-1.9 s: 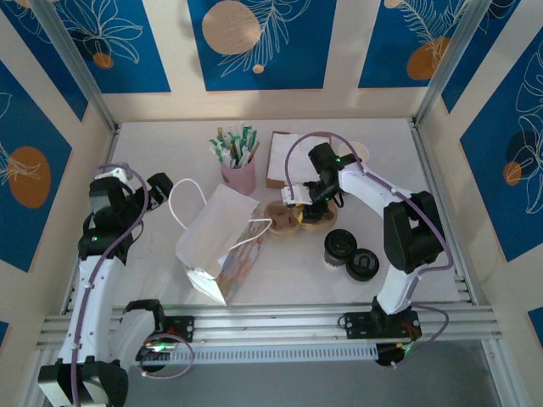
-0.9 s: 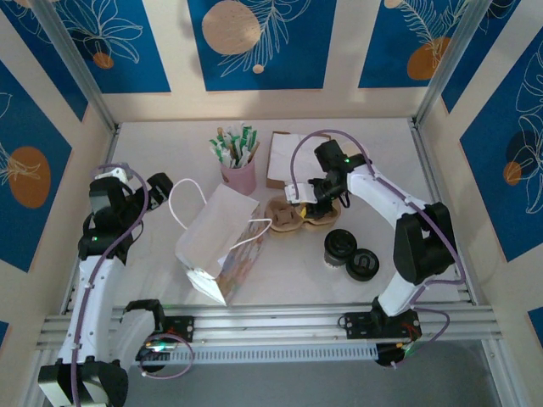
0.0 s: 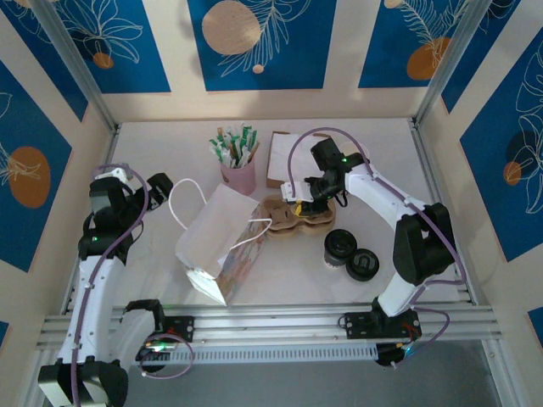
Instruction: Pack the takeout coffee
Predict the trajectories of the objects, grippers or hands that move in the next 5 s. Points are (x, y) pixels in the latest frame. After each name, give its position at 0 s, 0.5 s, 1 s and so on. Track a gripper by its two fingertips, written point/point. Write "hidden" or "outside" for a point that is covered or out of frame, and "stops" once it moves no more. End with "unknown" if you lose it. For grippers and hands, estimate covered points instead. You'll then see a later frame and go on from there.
patterned paper bag: (221, 242) (221, 242) (221, 242) (221, 242) (221, 242) (221, 242) (219, 241) (216, 237) (215, 228) (214, 223) (214, 223)
brown pulp cup carrier: (297, 211) (301, 190) (304, 179) (306, 176) (307, 187) (307, 196) (302, 203) (300, 198) (299, 197) (296, 196) (287, 194)
robot's left gripper: (141, 193)/(164, 179) (131, 193)/(157, 178) (133, 157)/(158, 150) (194, 166)/(217, 175) (194, 180)/(219, 197) (202, 185)/(219, 196) (210, 190)/(210, 190) (205, 184)/(205, 184) (183, 176)/(192, 175) (169, 173)/(191, 173) (117, 182)/(137, 177)
robot's right gripper: (298, 212)/(296, 205) (299, 193)/(299, 186) (308, 174)/(310, 167) (308, 178)/(311, 171) (313, 190)/(316, 184) (310, 198)/(314, 193) (305, 205)/(309, 200) (302, 199)/(306, 194) (301, 197)/(306, 193) (298, 194)/(303, 190) (286, 194)/(291, 190)

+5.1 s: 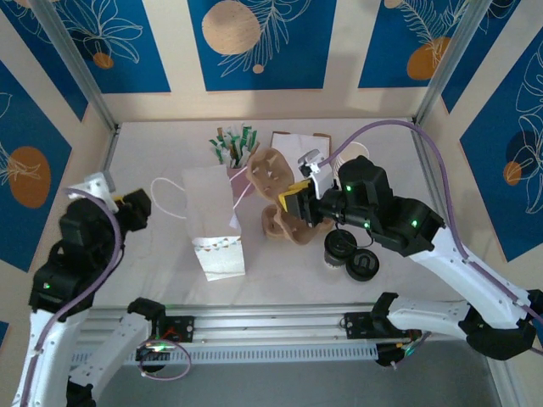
patterned paper bag: (214, 223) (214, 223) (222, 223) (235, 224) stops
brown pulp cup carrier: (283, 196) (271, 186) (255, 185) (240, 179) (226, 176) (219, 176) (220, 180) (223, 187) (225, 194) stops
robot's left gripper: (123, 196)/(141, 190) (165, 247)/(176, 240) (204, 261)/(211, 255) (229, 268)/(237, 265) (218, 256)/(231, 253) (179, 244)/(203, 243) (145, 218)/(175, 218) (143, 189)/(172, 187) (154, 179)/(179, 175) (165, 176)/(183, 171) (172, 179)/(189, 175)
robot's right gripper: (284, 195)/(289, 191) (274, 186)/(279, 181) (254, 185)/(259, 180) (242, 180)/(247, 175) (226, 177)/(230, 172) (219, 177)/(224, 172) (220, 182)/(225, 178) (221, 187)/(226, 182) (227, 195)/(232, 190) stops

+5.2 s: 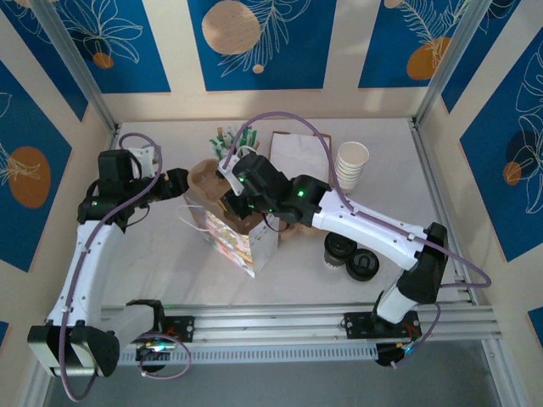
brown pulp cup carrier: (224, 198) (224, 202) (223, 206) (225, 211) (227, 216) (229, 220) (234, 226) (238, 231) stops
robot's right gripper: (225, 198)/(230, 194) (227, 204)/(232, 199) (228, 210)/(232, 205) (229, 212)/(234, 207) (233, 219)/(237, 214) (232, 220)/(236, 215) (235, 225)/(239, 220) (234, 229)/(239, 224) (231, 231)/(240, 223) (228, 227)/(240, 215) (223, 201)/(234, 191)

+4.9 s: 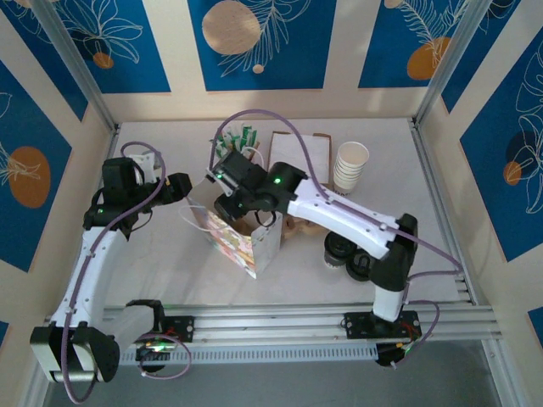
black lidded coffee cup: (339, 248) (339, 248) (339, 248) (339, 248) (339, 248) (339, 248) (337, 248) (336, 248) (332, 244) (325, 236) (317, 222)
robot's left gripper: (171, 184)/(189, 180) (169, 185)/(188, 180) (165, 186)/(185, 180) (164, 186)/(184, 180) (163, 186)/(184, 180) (163, 187)/(183, 181) (163, 187)/(183, 181) (163, 187)/(183, 181) (163, 187)/(184, 181) (163, 187)/(183, 181) (150, 185)/(173, 176)
robot's right gripper: (223, 208)/(235, 197) (254, 181)/(267, 171) (329, 186)/(345, 187) (337, 222)/(359, 227) (333, 236)/(359, 242) (331, 239)/(358, 243) (328, 240)/(353, 243) (327, 241)/(352, 245) (326, 239)/(349, 242) (323, 238)/(344, 238) (315, 222)/(336, 215)

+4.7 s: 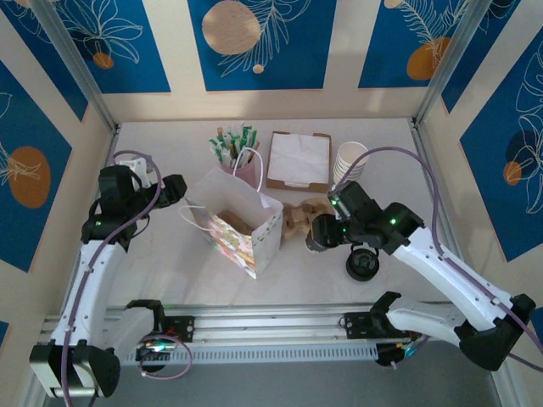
patterned paper bag: (237, 223) (237, 223) (244, 228) (251, 233) (258, 238) stops
brown pulp cup carrier: (238, 232) (238, 232) (245, 238) (252, 244) (259, 249) stops
black lidded coffee cup: (322, 233) (314, 215) (301, 209) (289, 202) (277, 196) (273, 205) (270, 215) (268, 223) (266, 229) (266, 234) (267, 236)
robot's left gripper: (160, 186)/(181, 180) (152, 186)/(171, 174) (177, 213)/(191, 200) (188, 222)/(203, 212) (200, 238)/(215, 230) (197, 233)/(215, 226) (185, 213)/(209, 210) (184, 200)/(209, 199) (182, 200)/(207, 198) (182, 195)/(209, 194) (196, 183)/(218, 185)
robot's right gripper: (319, 231)/(341, 228) (314, 218)/(335, 209) (315, 210)/(335, 198) (309, 199)/(328, 185) (283, 203)/(297, 184) (273, 218)/(283, 196) (268, 228)/(274, 207) (268, 229)/(274, 208) (266, 237)/(272, 217) (267, 245)/(272, 225) (268, 247)/(273, 228)

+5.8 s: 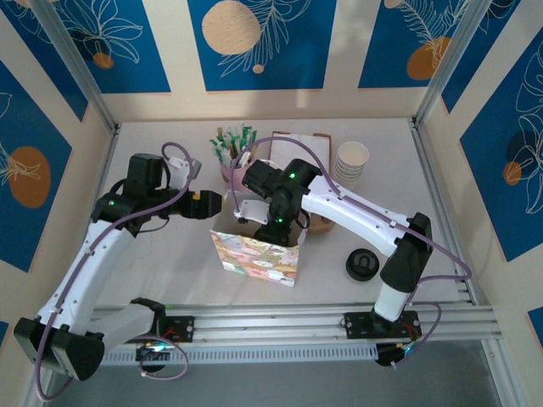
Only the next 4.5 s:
robot's left gripper: (204, 198)/(223, 202) (204, 196)/(224, 199) (209, 208)/(229, 213) (202, 210)/(224, 215) stops

